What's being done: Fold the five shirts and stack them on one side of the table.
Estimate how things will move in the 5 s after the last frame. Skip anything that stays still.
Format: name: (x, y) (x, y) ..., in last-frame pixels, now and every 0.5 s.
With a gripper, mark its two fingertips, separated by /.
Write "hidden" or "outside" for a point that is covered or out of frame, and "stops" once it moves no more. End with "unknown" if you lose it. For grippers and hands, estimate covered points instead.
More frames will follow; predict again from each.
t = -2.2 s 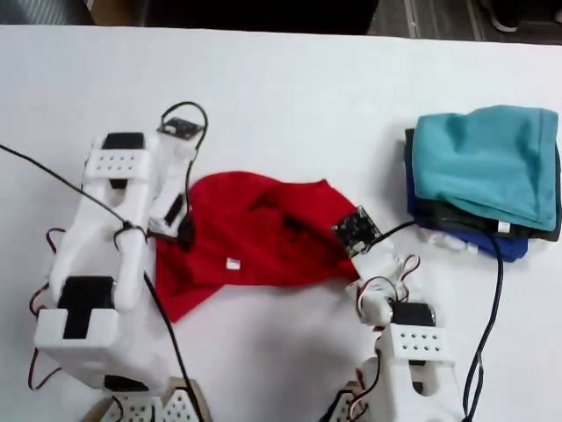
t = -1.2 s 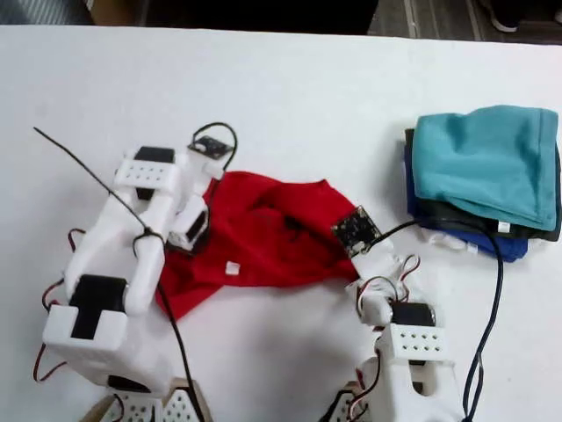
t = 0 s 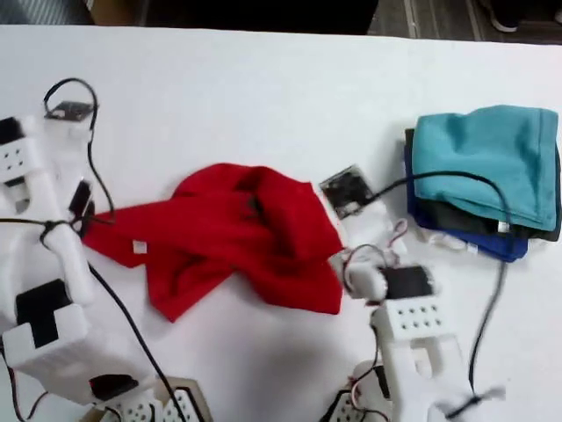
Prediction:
red shirt: (233, 236) (227, 236) (220, 235) (220, 235) (220, 235) (220, 234) (218, 231) (216, 228) (218, 230) stops
left gripper: (87, 231)/(82, 229) (74, 234)/(69, 231) (61, 231)/(56, 229) (68, 226)/(62, 223) (69, 223)/(63, 221) (69, 223)/(63, 220) (73, 224)/(68, 222) (82, 227)/(76, 224) stops
right gripper: (334, 258)/(352, 244) (298, 254)/(319, 242) (278, 199)/(301, 187) (280, 204)/(304, 192) (285, 276)/(307, 263) (292, 279)/(305, 271) (297, 259)/(303, 255) (299, 233)/(307, 229) (302, 246)/(314, 240) (306, 258)/(321, 251) (308, 269)/(320, 263)

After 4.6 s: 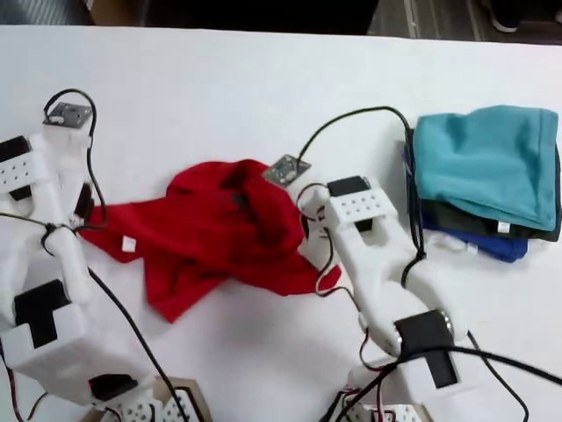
red shirt: (220, 231) (220, 231) (220, 230) (205, 221) (197, 179) (227, 158) (263, 202) (283, 266) (261, 242) (244, 210) (241, 211)
left gripper: (85, 226)/(80, 223) (85, 225)/(80, 222) (85, 224)/(80, 222) (87, 203)/(82, 200) (61, 148)/(54, 146) (5, 138)/(0, 139) (3, 172)/(0, 175) (2, 234)/(0, 239) (4, 184)/(0, 187) (62, 120)/(56, 121) (91, 116)/(85, 115)
right gripper: (305, 256)/(323, 247) (308, 273)/(320, 266) (312, 266)/(318, 261) (310, 184)/(315, 179) (379, 93)/(385, 88) (453, 40)/(462, 34) (525, 85)/(533, 81) (556, 172)/(560, 168) (519, 126)/(529, 120) (414, 93)/(423, 89) (368, 104)/(374, 100)

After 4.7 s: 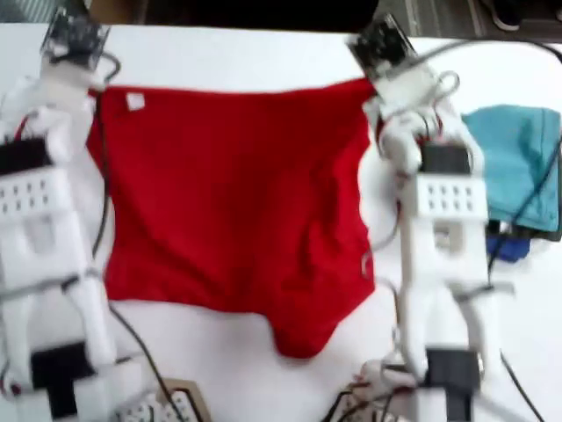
red shirt: (240, 203) (242, 216) (245, 228) (248, 241) (246, 251) (252, 260) stops
left gripper: (90, 102)/(84, 102) (92, 125)/(86, 124) (93, 148)/(87, 146) (95, 171)/(89, 168) (95, 244)/(90, 242) (104, 278)/(99, 275) (106, 283)/(100, 281) (107, 287)/(99, 284) (109, 256)/(86, 248) (126, 221)/(93, 211) (142, 227)/(120, 220)
right gripper: (369, 92)/(375, 89) (367, 111)/(374, 108) (366, 130)/(372, 127) (364, 149)/(371, 146) (364, 253)/(371, 250) (367, 318)/(373, 314) (371, 329)/(378, 324) (370, 326)/(380, 320) (369, 283)/(392, 271) (352, 221)/(380, 207) (329, 206)/(351, 196)

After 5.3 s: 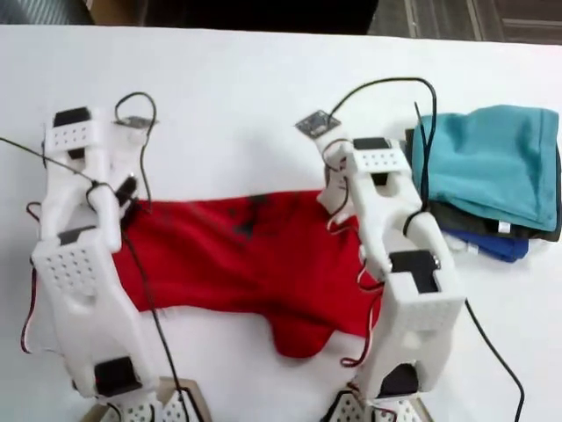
red shirt: (253, 263) (257, 250) (260, 237) (260, 235) (259, 235) (259, 235) (259, 235) (252, 232) (233, 224) stops
left gripper: (131, 222)/(120, 219) (131, 217)/(118, 213) (131, 212)/(116, 208) (126, 215)/(107, 208) (119, 219)/(97, 209) (135, 217)/(112, 209) (140, 206)/(120, 203) (127, 195)/(119, 194) (111, 167)/(104, 166) (119, 171)/(104, 169) (135, 183)/(107, 180)
right gripper: (329, 211)/(347, 202) (335, 191)/(348, 184) (341, 170)/(348, 166) (342, 167)/(348, 163) (342, 168)/(348, 164) (342, 170)/(348, 166) (342, 170)/(348, 166) (341, 170)/(347, 166) (323, 172)/(329, 168) (305, 199)/(318, 191) (288, 232)/(309, 219)

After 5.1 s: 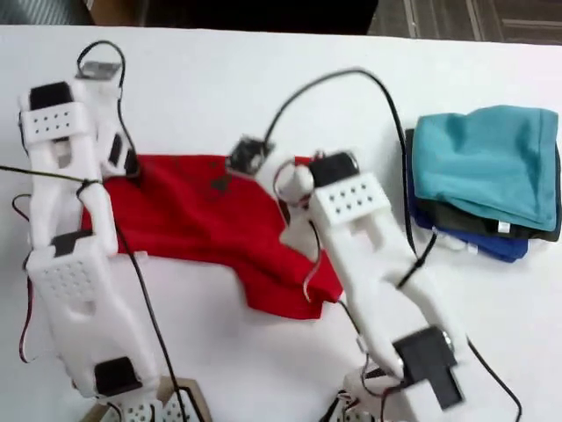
left gripper: (138, 186)/(108, 182) (138, 189)/(109, 186) (139, 193)/(111, 190) (140, 196)/(112, 193) (149, 201)/(125, 199) (153, 209)/(126, 203) stops
right gripper: (284, 238)/(307, 225) (282, 251)/(302, 237) (279, 265)/(297, 249) (276, 278)/(292, 260) (256, 282)/(270, 262) (248, 268)/(263, 250) (260, 290)/(273, 271) (277, 280)/(290, 263) (284, 300)/(298, 281) (289, 304)/(302, 287) (302, 301)/(313, 285)

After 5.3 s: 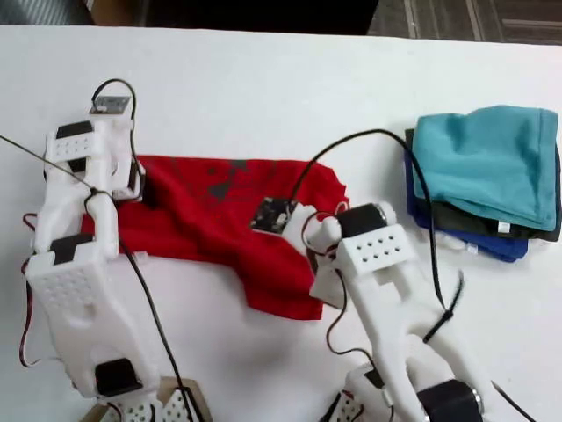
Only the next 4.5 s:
right gripper: (313, 292)/(324, 276) (310, 296)/(323, 280) (284, 306)/(296, 290) (294, 293)/(303, 283) (301, 293)/(308, 285) (301, 296)/(310, 285) (288, 302)/(299, 287) (269, 312)/(279, 295) (250, 322)/(260, 303) (241, 329)/(252, 309)

